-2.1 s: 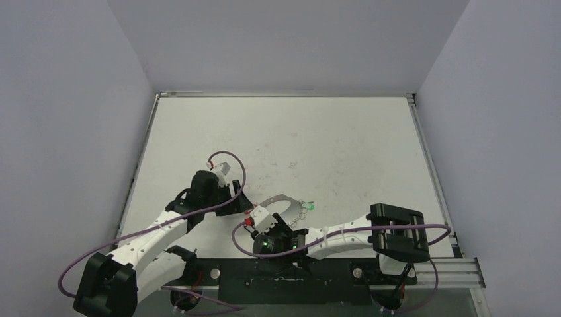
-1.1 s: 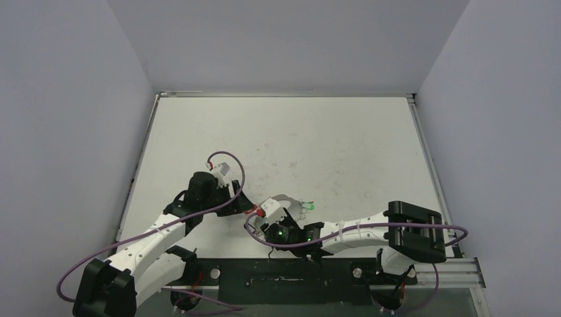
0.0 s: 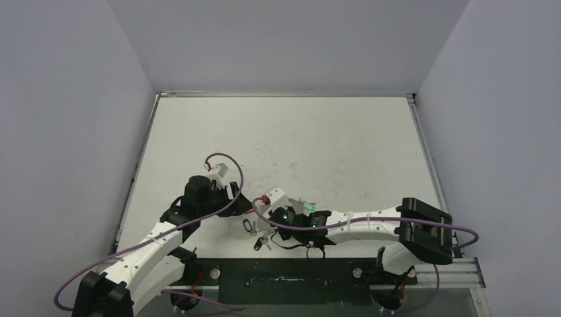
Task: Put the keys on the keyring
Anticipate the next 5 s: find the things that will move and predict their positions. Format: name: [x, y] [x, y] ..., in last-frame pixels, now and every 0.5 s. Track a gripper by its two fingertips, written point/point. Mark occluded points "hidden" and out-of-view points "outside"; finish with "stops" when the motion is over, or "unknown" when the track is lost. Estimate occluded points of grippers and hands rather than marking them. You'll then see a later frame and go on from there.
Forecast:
large metal keyring: [279, 216] [268, 222] [279, 227] [284, 228] [279, 229] [278, 230] [281, 232] [278, 233] [268, 238] stops
key with green tag: [309, 207] hidden hidden hidden hidden hidden [266, 215] [266, 213] hidden hidden hidden
key with black tag: [250, 227] [257, 232] [277, 243] [287, 247] [288, 246] [291, 246] [296, 246] [284, 245] [252, 248] stops
robot's left gripper: [242, 206]/[253, 205] [254, 203]/[263, 212] [267, 210]/[272, 223] [278, 215]/[281, 229] [279, 218]/[281, 225] [281, 220]/[282, 224] [274, 218]/[275, 225] [272, 220]/[273, 225] stops
robot's right gripper: [278, 225]/[278, 225] [277, 224]/[277, 224] [279, 218]/[279, 218] [275, 220]/[275, 220] [275, 220]/[275, 220] [276, 223]/[276, 223] [275, 220]/[275, 220] [274, 221]/[274, 221] [270, 227]/[270, 227] [265, 230]/[265, 230] [263, 229]/[263, 229]

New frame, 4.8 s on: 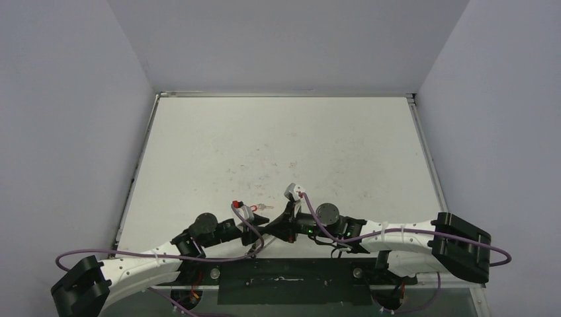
key with green tag: hidden hidden hidden [276, 228] [275, 229] hidden hidden hidden [265, 215] stops
key with black tag: [252, 250] [255, 250] [264, 249] [268, 249] [268, 249] [266, 250] [263, 250] [262, 252] [264, 253] [268, 255] [273, 256]
robot's left gripper: [271, 222]/[273, 227] [259, 217]/[265, 224] [251, 216]/[259, 224] [260, 221]/[268, 231] [266, 231]/[273, 242] [268, 241]/[268, 241] [265, 241]/[265, 242] [265, 242]/[265, 242] [266, 232]/[270, 242] [260, 221]/[266, 234] [258, 225]/[262, 236]
robot's right gripper: [264, 230]/[264, 230] [267, 226]/[267, 226] [273, 225]/[273, 225] [273, 222]/[273, 222] [272, 222]/[272, 222] [271, 222]/[271, 222] [267, 222]/[267, 222] [265, 222]/[265, 222] [262, 223]/[262, 223] [263, 227]/[263, 227] [264, 235]/[264, 235]

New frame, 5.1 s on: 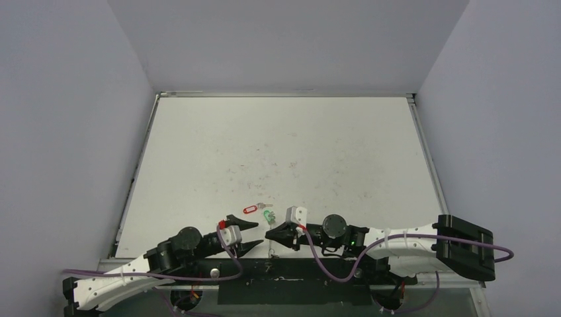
key with black tag: [274, 257] [280, 254] [279, 257] [276, 259] [277, 258] [278, 256] [280, 255] [283, 255] stops
robot's left gripper: [260, 226]/[264, 239] [271, 233]/[273, 241] [270, 237]/[271, 240] [269, 233]/[271, 241] [269, 238]/[269, 238] [268, 239]/[268, 239] [266, 237]/[266, 237] [269, 236]/[269, 236] [269, 235]/[269, 235] [266, 231]/[269, 239] [271, 234]/[273, 244]
robot's right gripper: [266, 235]/[266, 235] [264, 235]/[264, 235] [264, 237]/[264, 237] [264, 238]/[264, 238] [264, 237]/[264, 237] [266, 241]/[269, 225] [276, 236]/[278, 227] [271, 241]/[272, 232] [269, 235]/[269, 235] [277, 235]/[277, 235] [273, 237]/[273, 237]

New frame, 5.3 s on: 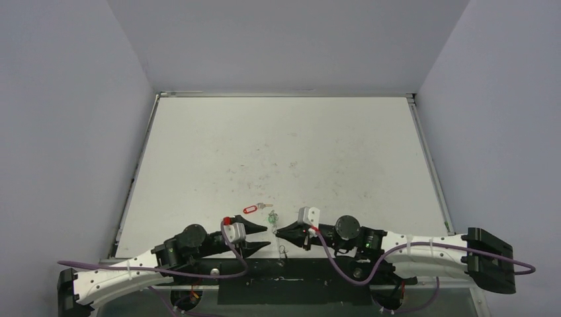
large metal keyring: [278, 237] [285, 223] [285, 228] [283, 233] [284, 235] [283, 235] [283, 236] [282, 235] [270, 230] [255, 224] [231, 217]
key with green tag: [273, 218] [287, 209] [291, 212] [287, 218] [284, 215] [280, 215] [279, 214] [277, 214] [274, 215] [266, 214] [227, 202]
key with black tag: [284, 253] [284, 237] [281, 243] [281, 249] [283, 250] [286, 250] [288, 252] [287, 250] [268, 245] [250, 240] [240, 227]
robot's left gripper: [269, 231]/[271, 241] [257, 220]/[267, 236] [264, 216]/[271, 231] [277, 220]/[279, 228] [280, 221]/[282, 228] [281, 229]/[282, 230] [283, 231]/[283, 231] [282, 230]/[282, 230] [274, 229]/[274, 229] [252, 215]/[252, 215] [226, 206]/[226, 206]
robot's right gripper: [276, 232]/[276, 232] [287, 212]/[287, 212] [285, 222]/[285, 222] [283, 228]/[283, 228] [281, 231]/[281, 231] [281, 232]/[281, 232] [281, 232]/[281, 232] [280, 234]/[282, 218] [284, 217]/[298, 194] [282, 200]/[302, 187] [263, 205]/[274, 196]

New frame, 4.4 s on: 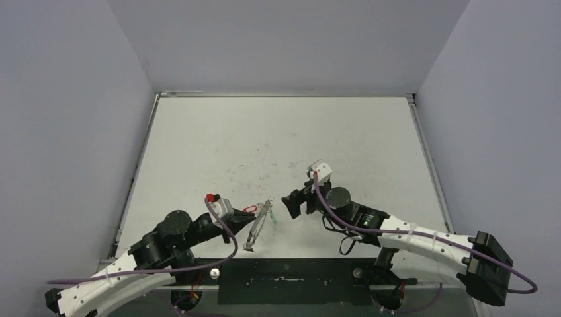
large metal keyring: [259, 225] [232, 217] [228, 216] [228, 216] [233, 217] [249, 223] [262, 225] stops
key with red tag: [257, 208] [257, 208] [257, 208] [257, 209] [259, 209] [283, 206] [298, 207] stops
key with green tag: [272, 215] [229, 202] [213, 206] hidden hidden hidden [252, 211] stops
key with black tag: [252, 242] [239, 229] [243, 219] [244, 214] [244, 214] [262, 226] [272, 232] [272, 234] [270, 236] stops
robot's left gripper: [256, 216]/[256, 216] [229, 207]/[229, 207] [222, 207]/[222, 207] [221, 207]/[221, 207] [222, 208]/[222, 208] [247, 216]/[247, 216] [261, 218]/[261, 218] stops
robot's right gripper: [283, 198]/[303, 184] [265, 203]/[278, 193] [250, 205]/[253, 199] [256, 209]/[258, 204] [262, 206]/[262, 206] [282, 202]/[282, 202] [304, 206]/[308, 204] [301, 206]/[305, 204] [301, 205]/[301, 205] [301, 202]/[304, 201] [297, 205]/[298, 205]

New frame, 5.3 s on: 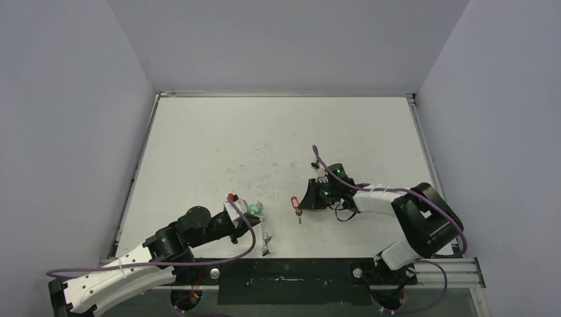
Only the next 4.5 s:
key with red tag: [296, 208] [299, 210] [293, 208] [283, 222] [277, 226] stops
key with black tag: [267, 239] [267, 241] [272, 242] [278, 240] stops
robot's right gripper: [299, 207]/[299, 207] [305, 205]/[305, 205] [293, 204]/[293, 204] [282, 217]/[282, 217] [274, 222]/[274, 222] stops

